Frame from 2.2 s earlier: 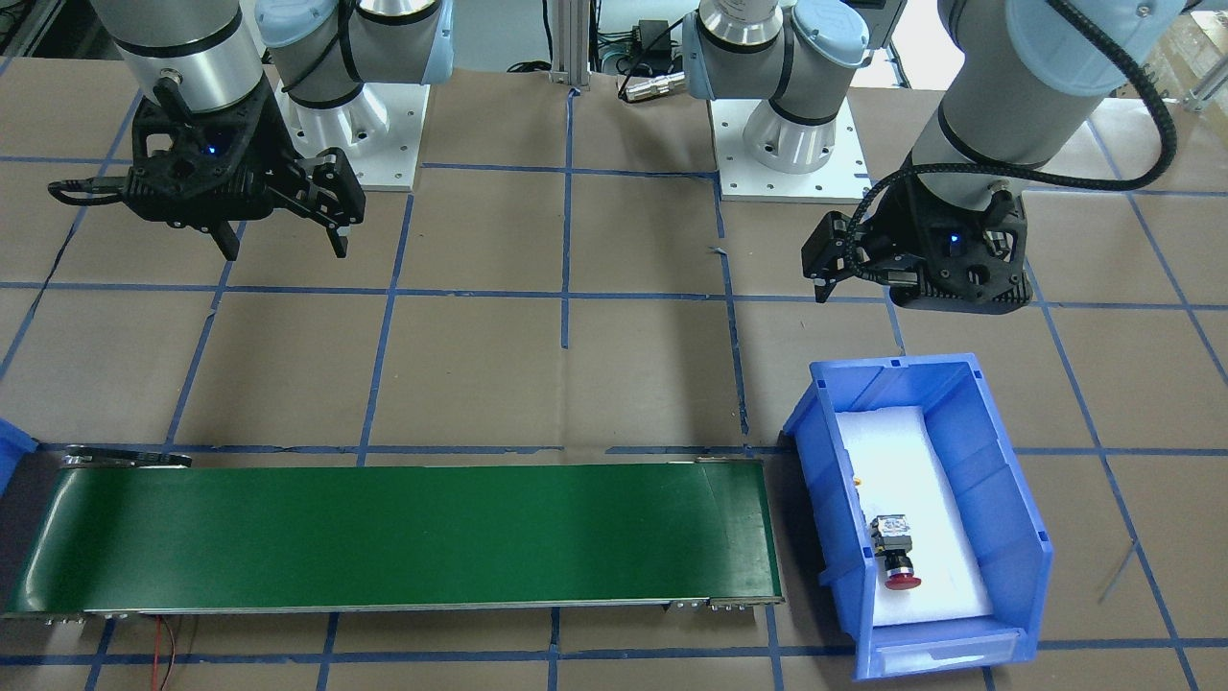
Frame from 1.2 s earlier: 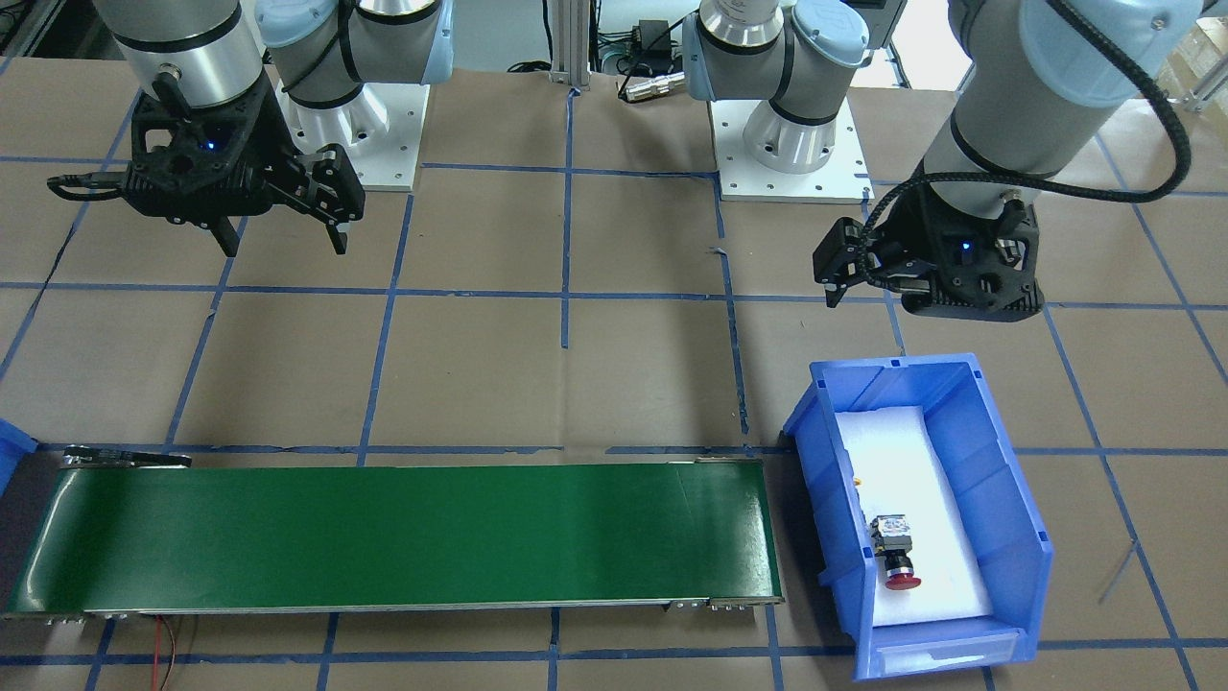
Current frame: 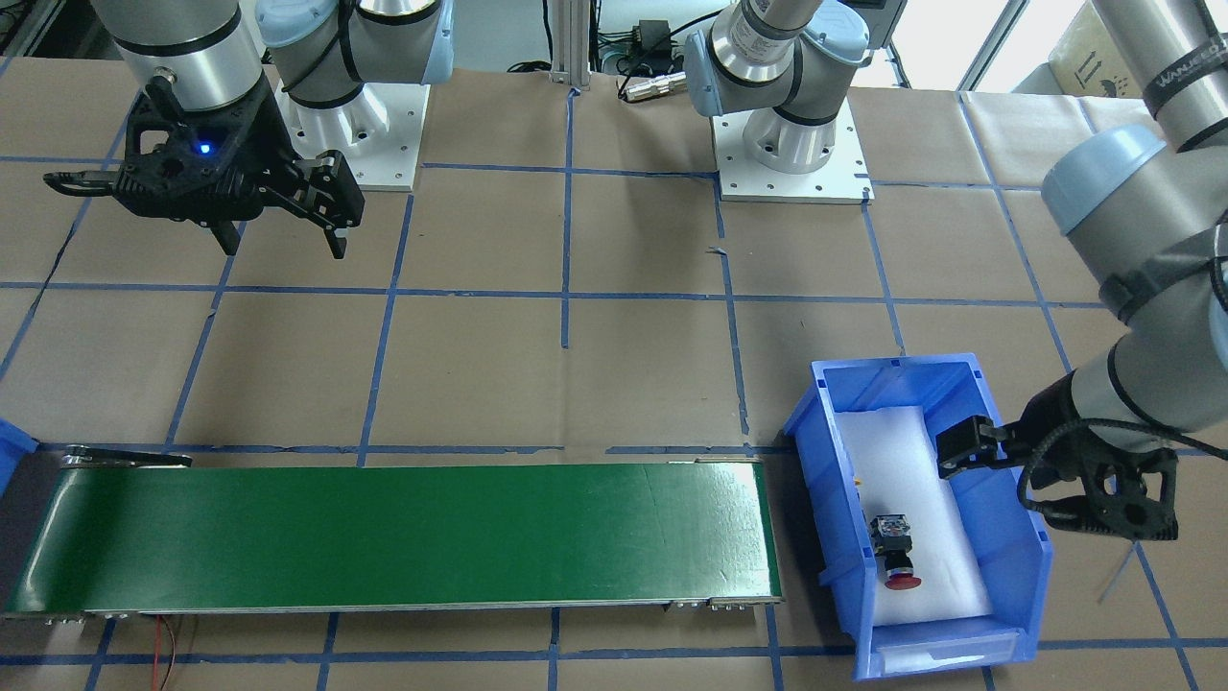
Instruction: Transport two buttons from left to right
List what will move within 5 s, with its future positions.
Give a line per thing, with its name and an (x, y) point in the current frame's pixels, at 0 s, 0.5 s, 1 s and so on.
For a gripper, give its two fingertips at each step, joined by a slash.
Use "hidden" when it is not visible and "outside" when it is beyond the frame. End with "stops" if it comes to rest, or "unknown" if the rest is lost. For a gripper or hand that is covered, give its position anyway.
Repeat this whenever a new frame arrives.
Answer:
red push button: (894, 549) (894, 549) (894, 549) (894, 549) (894, 549) (903, 546) (917, 540) (930, 530) (928, 474) (874, 465) (797, 499)
robot's left gripper: (1029, 477)/(945, 468) (996, 535)/(926, 526) (961, 536)/(907, 529) (940, 541)/(889, 535) (928, 545)/(878, 540) (923, 545)/(880, 542) (922, 546)/(889, 544) (947, 523)/(911, 521) (956, 457)/(916, 457) (869, 450)/(826, 453) (789, 491)/(747, 494)

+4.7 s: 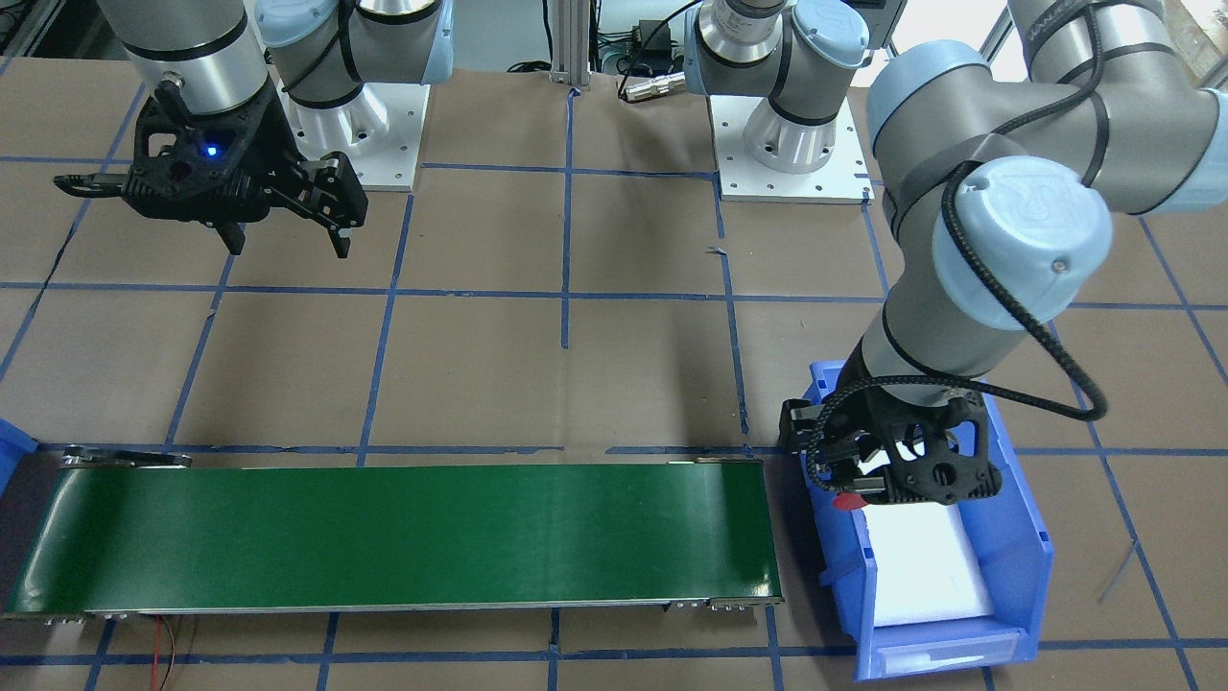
red push button: (846, 468) (766, 518) (714, 551) hidden hidden hidden (650, 570) (640, 570) (630, 570) (617, 570) (602, 570)
robot's left gripper: (841, 462)/(798, 465) (757, 512)/(716, 515) (717, 539)/(678, 541) (697, 556)/(658, 557) (684, 547)/(646, 548) (703, 545)/(637, 546) (798, 549)/(712, 551) (956, 557)/(868, 547) (1007, 561)/(919, 540) (1008, 544)/(923, 543) (1003, 541)/(918, 540)

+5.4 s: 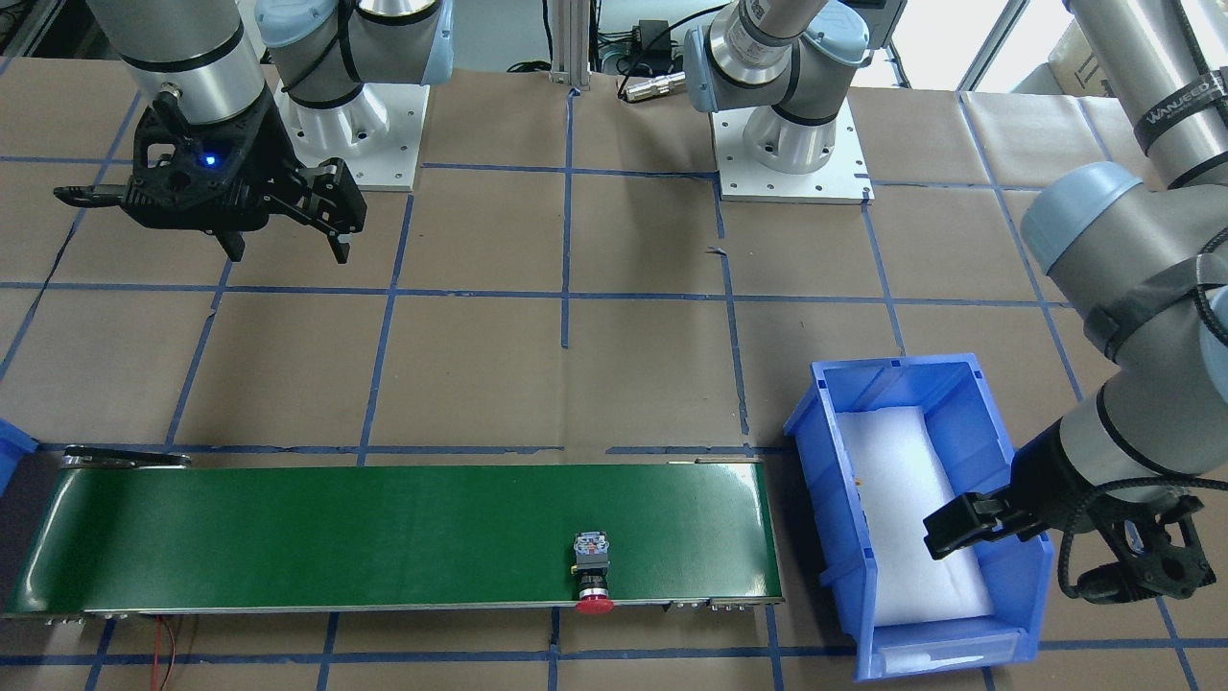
red push button: (591, 570) (577, 571) (564, 572) (551, 572) (538, 572) (525, 572) (511, 572) (497, 573) (482, 574) (468, 574) (455, 575)
robot's left gripper: (1012, 532)/(933, 548) (1012, 525)/(943, 558) (1005, 523)/(943, 565) (965, 495)/(932, 561) (923, 467)/(909, 540) (915, 466)/(914, 543) (906, 482)/(907, 558) (892, 485)/(895, 561) (881, 481)/(889, 556) (874, 482)/(885, 557) (853, 483)/(864, 559)
robot's right gripper: (343, 259)/(248, 257) (346, 284)/(252, 283) (333, 333)/(237, 331) (334, 363)/(238, 360) (349, 397)/(255, 395) (393, 431)/(301, 429) (402, 461)/(311, 454) (426, 497)/(336, 491) (456, 543)/(368, 539) (467, 555)/(382, 552) (470, 558)/(386, 554)

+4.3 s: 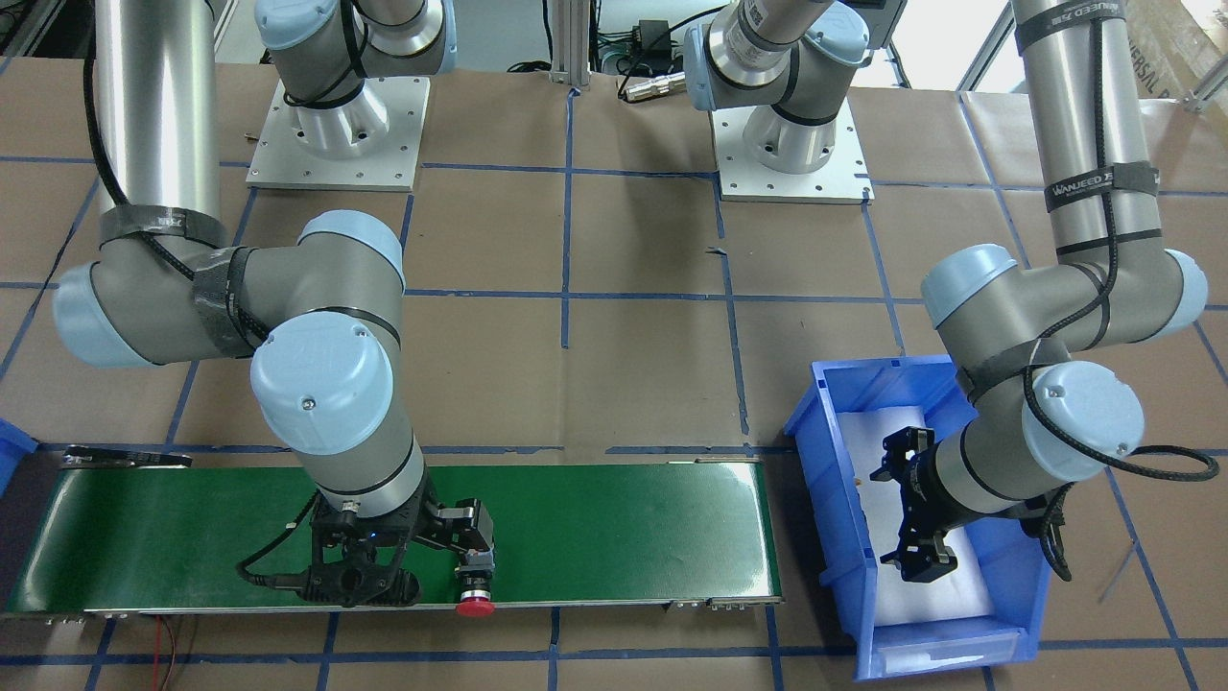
red push button: (474, 574) (461, 575) (447, 575) (434, 576) (376, 572) (315, 568) (284, 566) hidden hidden hidden hidden
yellow push button: hidden hidden hidden hidden hidden hidden hidden hidden hidden (863, 523) (822, 521)
robot's left gripper: (878, 481)/(888, 557) (859, 483)/(870, 558) (850, 485)/(860, 560) (853, 491)/(863, 566) (855, 495)/(864, 570) (856, 502)/(863, 571) (851, 516)/(854, 558) (853, 520)/(856, 558) (871, 524)/(875, 563) (893, 520)/(899, 560) (907, 515)/(916, 558)
robot's right gripper: (464, 553)/(378, 550) (469, 557)/(384, 553) (470, 561)/(387, 557) (470, 563)/(389, 559) (446, 569)/(401, 568) (397, 568)/(360, 570) (195, 537)/(152, 542) outside outside outside outside

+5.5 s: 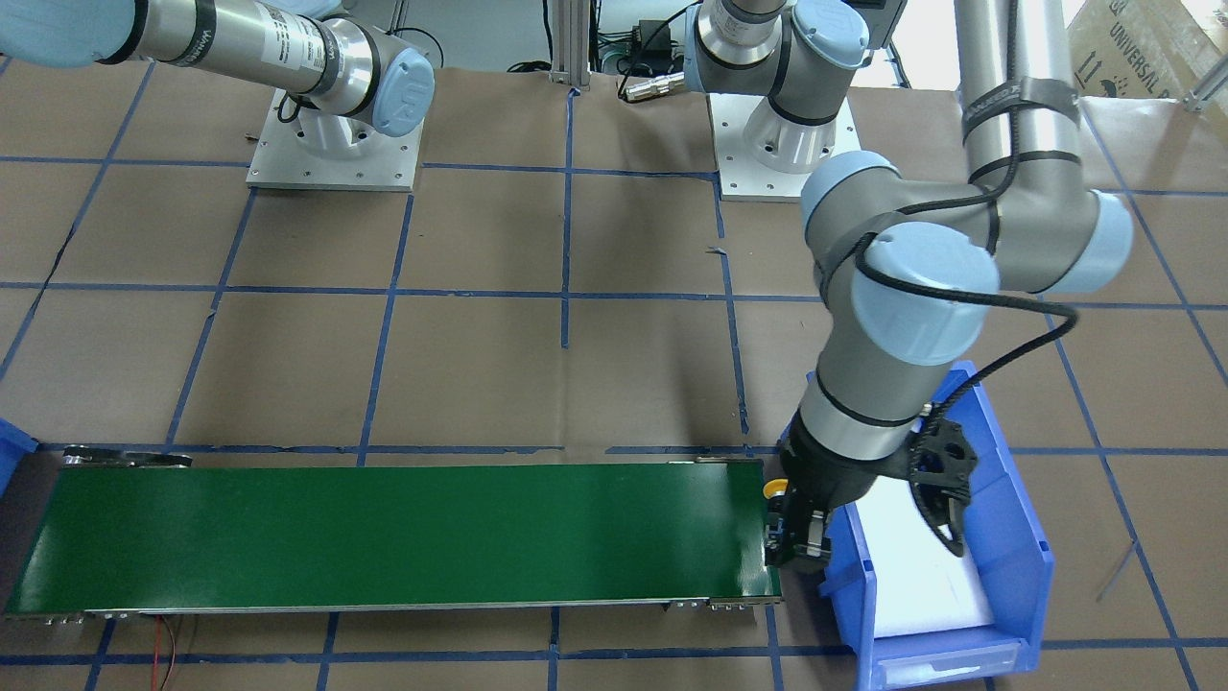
yellow push button: (779, 518) hidden hidden (666, 522) (657, 522) (645, 522) (632, 522) (618, 522) (605, 522) (592, 523) (579, 524)
robot's left gripper: (794, 521)/(792, 563) (712, 522)/(703, 560) (700, 527)/(689, 571) (714, 526)/(700, 591) (805, 493)/(781, 569) (927, 419)/(869, 481) (938, 396)/(877, 456) (956, 396)/(874, 439) (925, 393)/(828, 404) (920, 385)/(824, 378) (917, 354)/(825, 344)
robot's right gripper: outside outside outside outside outside outside outside outside (11, 548)/outside (158, 484)/(21, 527) (290, 384)/(177, 424)

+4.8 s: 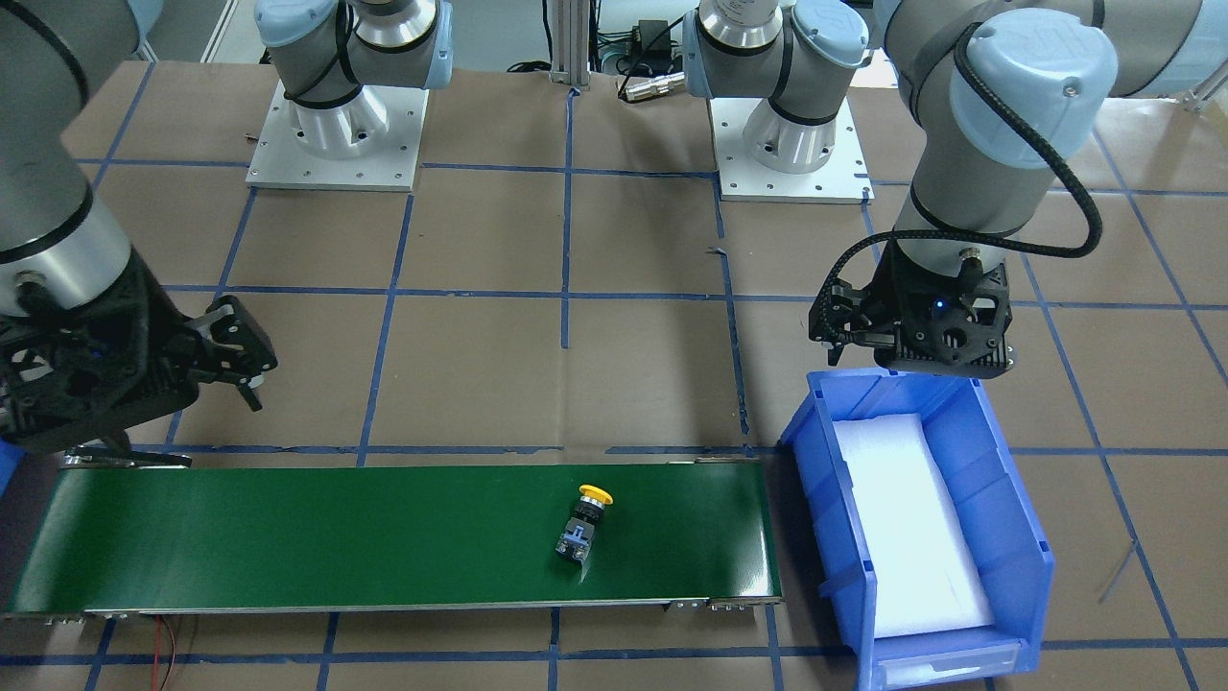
yellow push button: (583, 524) (569, 524) (556, 524) (544, 524) (530, 525) (517, 525) (504, 526) (490, 526) (476, 526) (463, 526) (450, 526)
robot's left gripper: (927, 369)/(833, 360) (899, 315)/(811, 303) (902, 298)/(814, 286) (900, 299)/(812, 287) (898, 300)/(810, 288) stops
robot's right gripper: (251, 407)/(132, 449) (320, 364)/(209, 383) (335, 367)/(233, 379) (343, 390)/(244, 400) (336, 433)/(240, 436) (336, 474)/(240, 473) (383, 517)/(291, 513) (449, 541)/(362, 537) (469, 560)/(384, 549) stops

